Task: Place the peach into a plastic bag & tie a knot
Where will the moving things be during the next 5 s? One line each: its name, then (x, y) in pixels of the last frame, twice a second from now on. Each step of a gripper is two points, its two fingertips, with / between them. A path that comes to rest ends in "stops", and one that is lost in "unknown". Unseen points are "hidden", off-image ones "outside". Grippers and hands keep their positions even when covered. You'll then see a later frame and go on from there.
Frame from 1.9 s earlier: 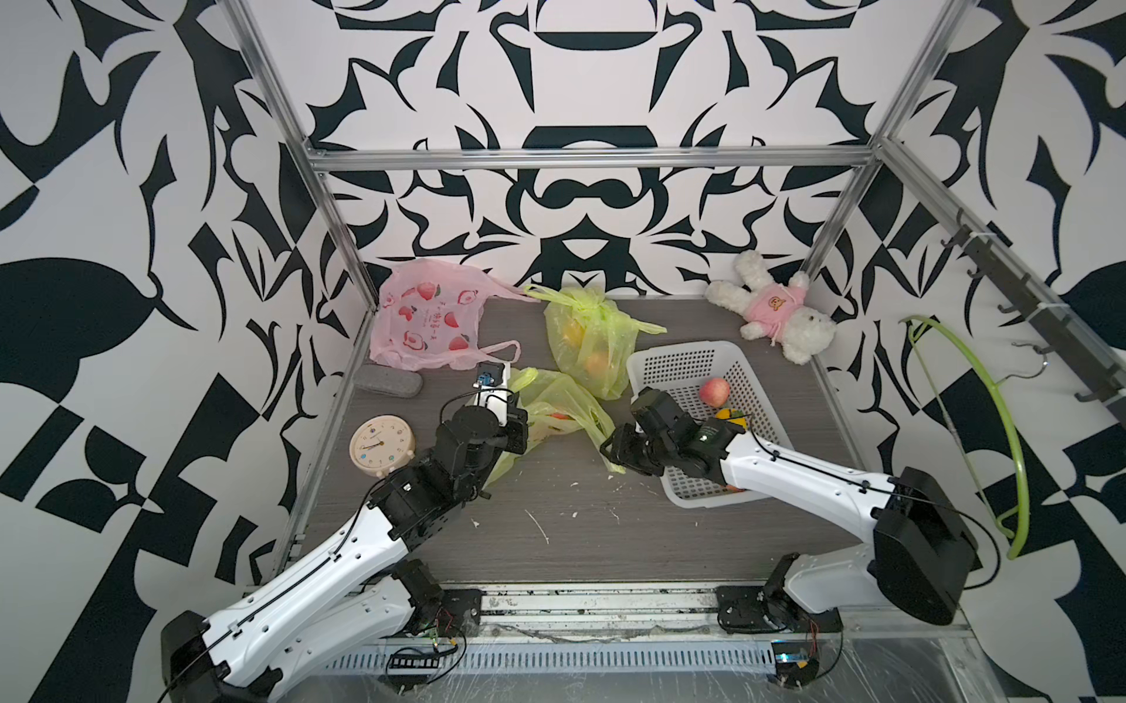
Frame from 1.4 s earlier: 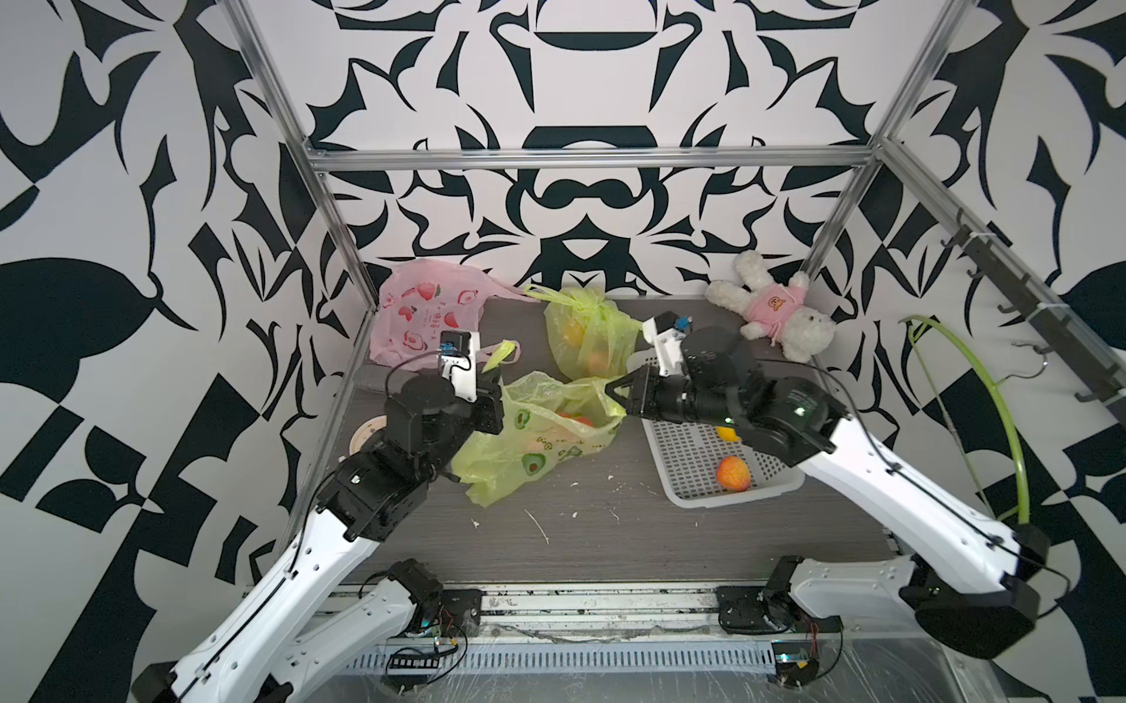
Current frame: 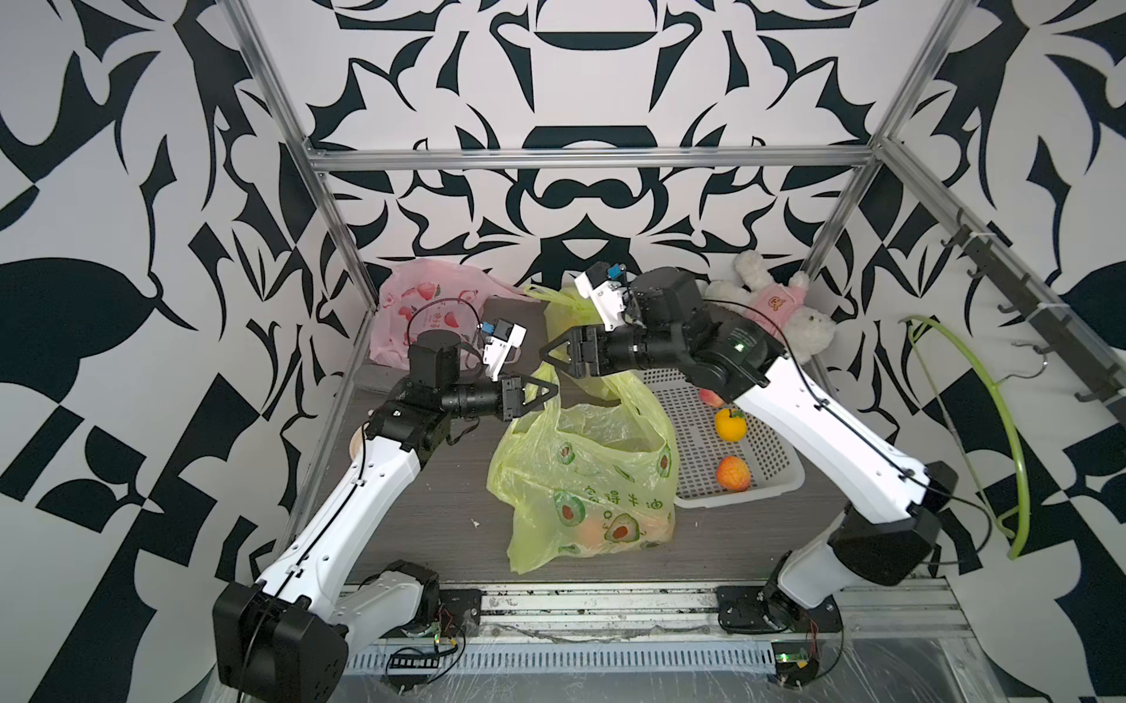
peach: (649, 522) (649, 522) (640, 525) (637, 526) (637, 528) (638, 530) (640, 532) (640, 533) (635, 520) (627, 502) (625, 497)
right gripper: (540, 351)/(540, 357) (540, 353)/(540, 359) (544, 339)/(544, 344) (534, 341)/(534, 346) (541, 341)/(541, 346) (556, 350)/(557, 355) (582, 371)/(585, 376) (599, 367)/(603, 373) (574, 364)/(576, 369) (548, 363)/(548, 368) (545, 360)/(545, 366)

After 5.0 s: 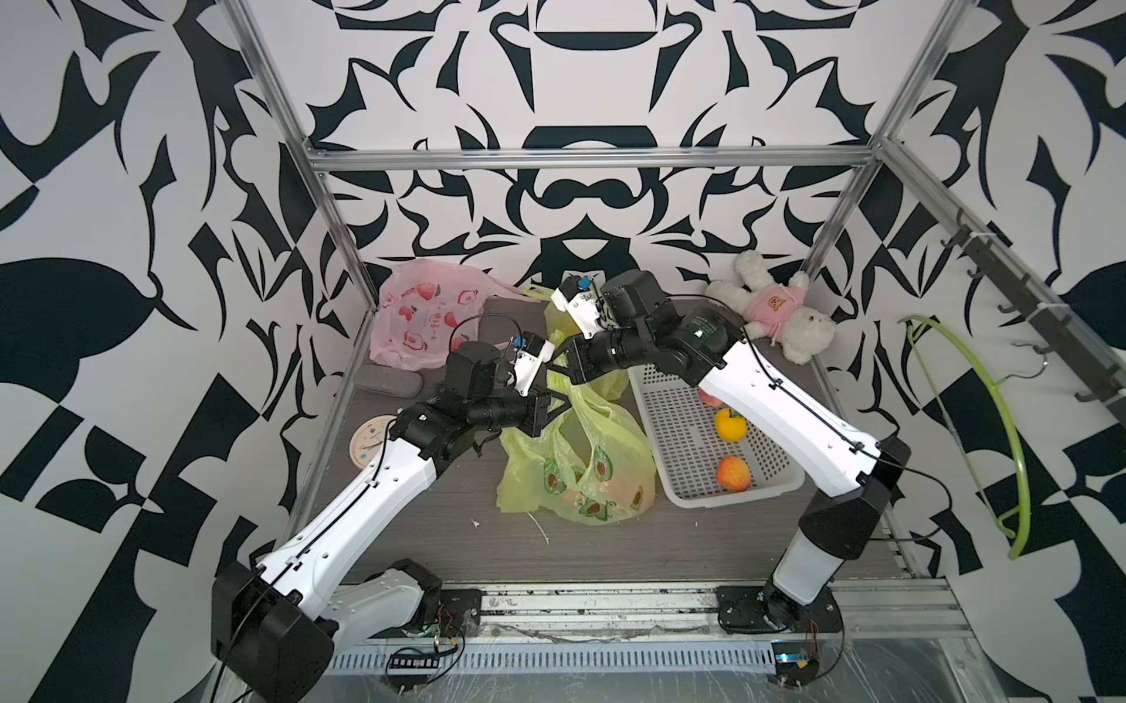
green avocado-print plastic bag: (579, 455) (575, 443) (575, 441) (575, 438) (577, 432) (579, 438) stops
peach: (625, 497) (625, 473) (623, 467) (621, 463) (621, 464) (624, 475) stops
left gripper: (570, 401)/(570, 406) (584, 397)/(584, 402) (593, 401)/(593, 406) (589, 390)/(589, 396) (588, 393)/(588, 398) (590, 404)/(590, 409) stops
right gripper: (545, 360)/(545, 366) (551, 348)/(551, 353) (551, 350)/(551, 357) (551, 353)/(551, 360) (570, 334)/(570, 341) (564, 336)/(564, 343) (554, 339)/(554, 347) (565, 341)/(565, 348) (576, 342)/(576, 347) (576, 350)/(576, 355) (583, 367)/(583, 373)

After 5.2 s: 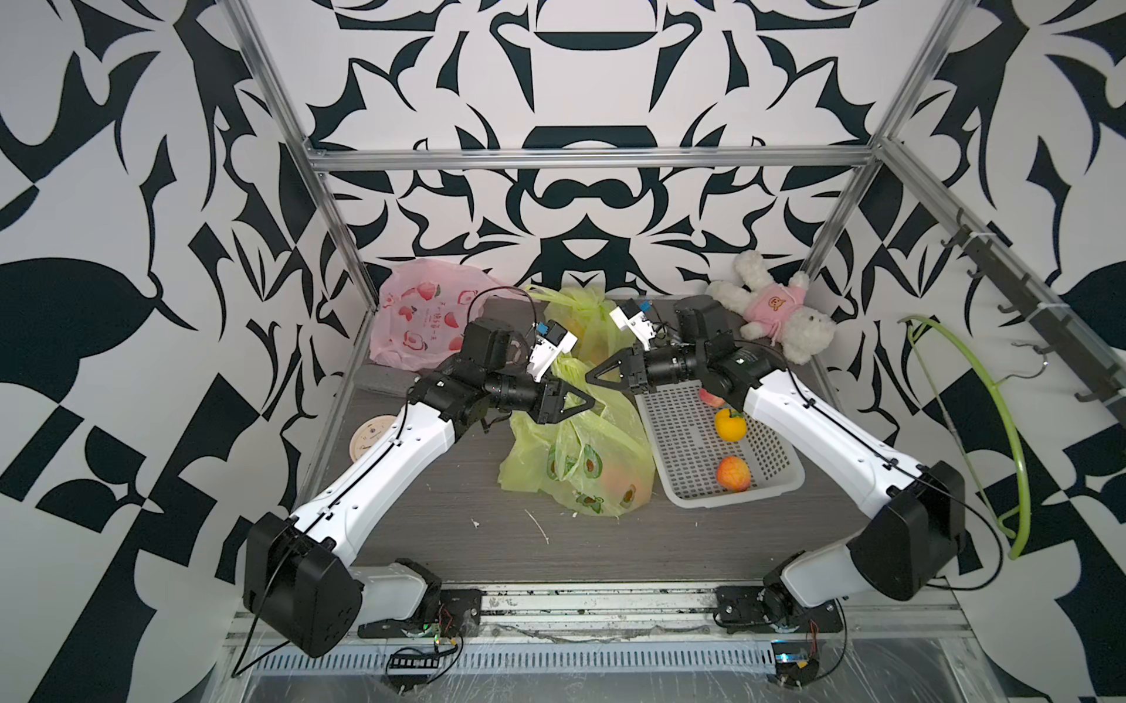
left gripper: (595, 401)/(595, 406) (591, 395)/(591, 401) (591, 395)/(591, 401) (591, 394)/(591, 399) (590, 386)/(590, 391) (590, 378)/(590, 383) (590, 376)/(590, 381) (592, 378)/(592, 383) (589, 379)/(589, 384) (581, 377)/(581, 382) (570, 383)/(570, 388)
right gripper: (586, 374)/(586, 380) (589, 367)/(589, 373) (589, 368)/(589, 374) (589, 371)/(589, 376) (589, 379)/(589, 384) (588, 387)/(588, 392) (588, 373)/(588, 379) (589, 345)/(589, 351) (588, 334)/(588, 340) (586, 349)/(586, 354) (564, 388)/(565, 393)

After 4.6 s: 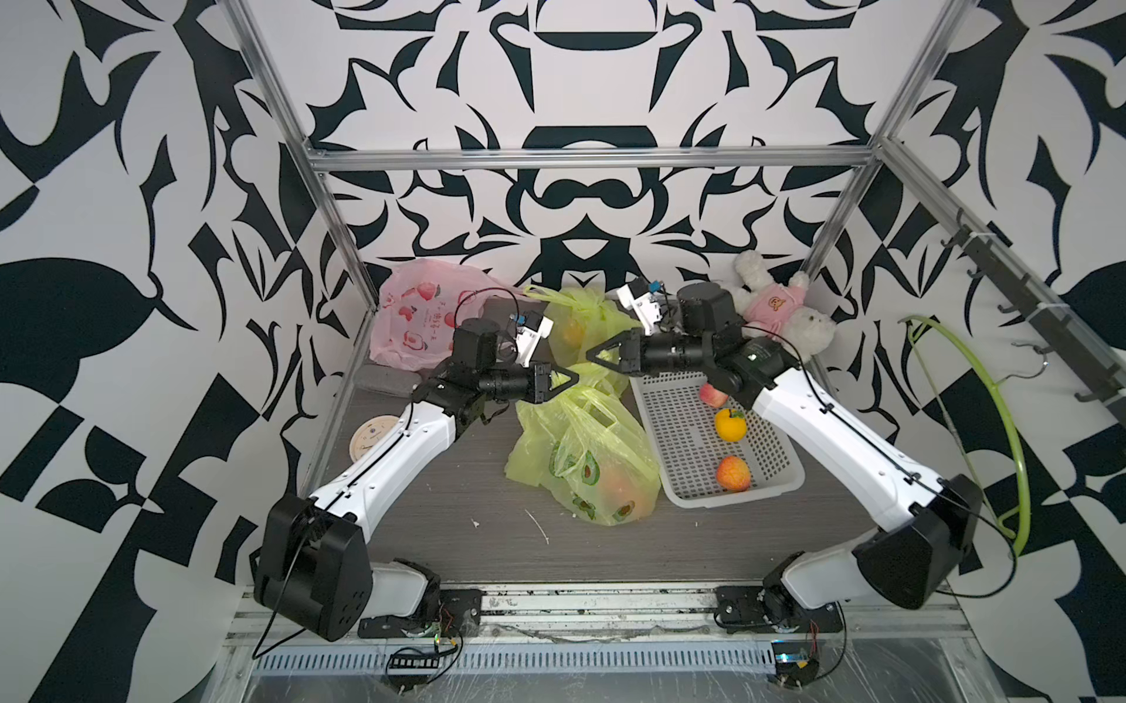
left gripper: (579, 376)/(579, 381) (568, 385)/(568, 390) (558, 393)/(558, 398) (557, 392)/(557, 398) (564, 388)/(564, 393) stops
right gripper: (586, 351)/(586, 357) (558, 397)/(559, 402) (550, 419)/(553, 424) (552, 421)/(556, 426) (559, 420)/(561, 425) (558, 421)/(560, 426) (556, 417)/(557, 423) (564, 406)/(565, 411) (572, 395)/(572, 400) (572, 399)/(572, 405) (566, 415)/(567, 420)

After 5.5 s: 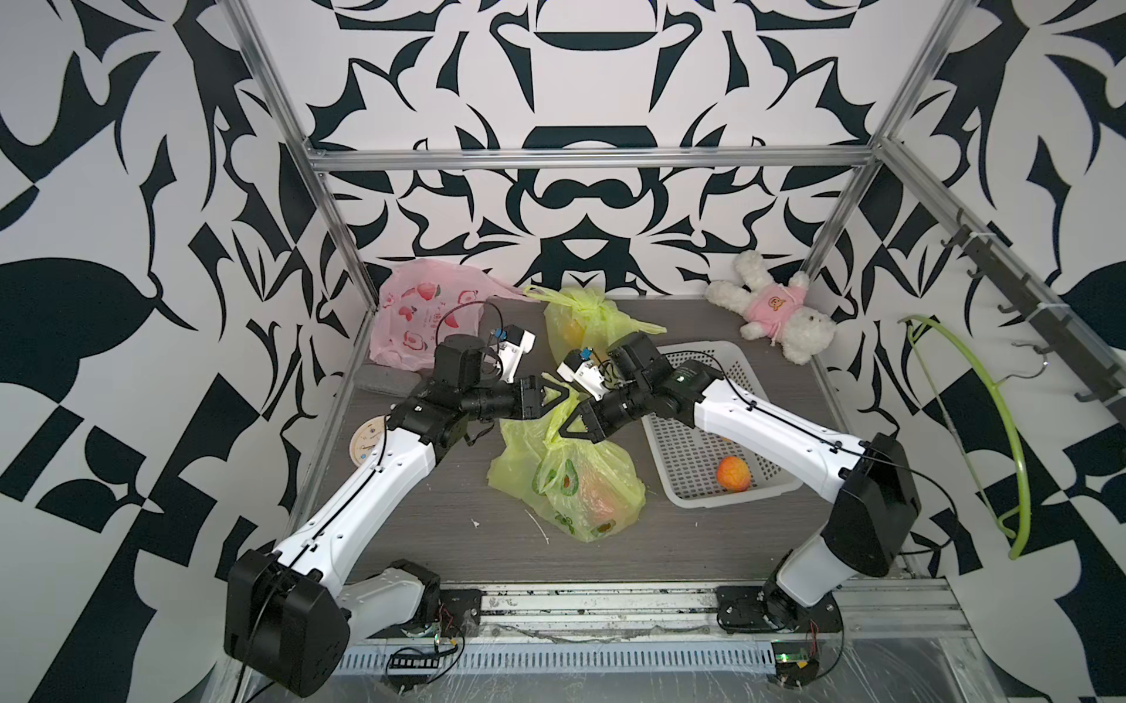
green avocado-print plastic bag: (566, 466) (578, 438) (583, 429) (582, 436) (581, 441) (573, 438) (566, 436) (558, 437) stops
peach: (600, 503) (604, 475) (603, 469) (603, 478) (603, 483) (594, 483) (585, 483) (576, 487) (578, 502) (590, 503) (595, 496)
left gripper: (570, 390)/(570, 395) (561, 402)/(561, 408) (548, 411)/(548, 416) (540, 395)/(550, 411) (537, 374)/(560, 405) (541, 381)/(556, 406) (544, 388)/(551, 408) (546, 394)/(546, 410) (546, 401)/(546, 414) (552, 409)/(552, 414) (552, 409)/(552, 415)
right gripper: (560, 431)/(561, 436) (568, 408)/(570, 413) (569, 400)/(571, 405) (569, 401)/(571, 407) (569, 403)/(571, 409) (564, 408)/(565, 413) (558, 413)/(560, 418) (553, 419)/(555, 424) (554, 421)/(556, 426) (563, 406)/(565, 412) (569, 397)/(571, 402)

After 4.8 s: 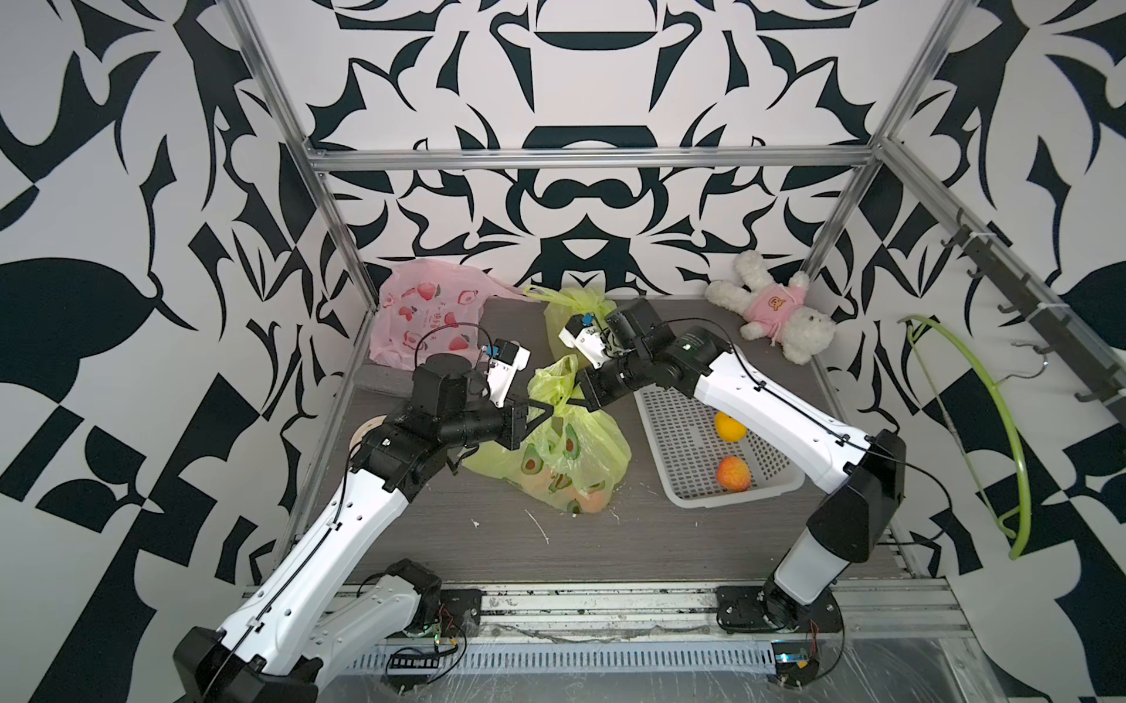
left gripper: (552, 408)/(552, 413) (552, 412)/(552, 417) (548, 419)/(549, 425) (542, 427)/(545, 434) (537, 434)/(540, 443) (552, 424)/(556, 433) (566, 413)/(572, 424) (561, 417)/(568, 429) (551, 414)/(561, 427) (561, 411)/(568, 424) (561, 415)/(565, 424)
right gripper: (566, 399)/(568, 404) (574, 395)/(576, 400) (571, 401)/(573, 406) (566, 409)/(568, 415) (561, 418)/(563, 424) stops

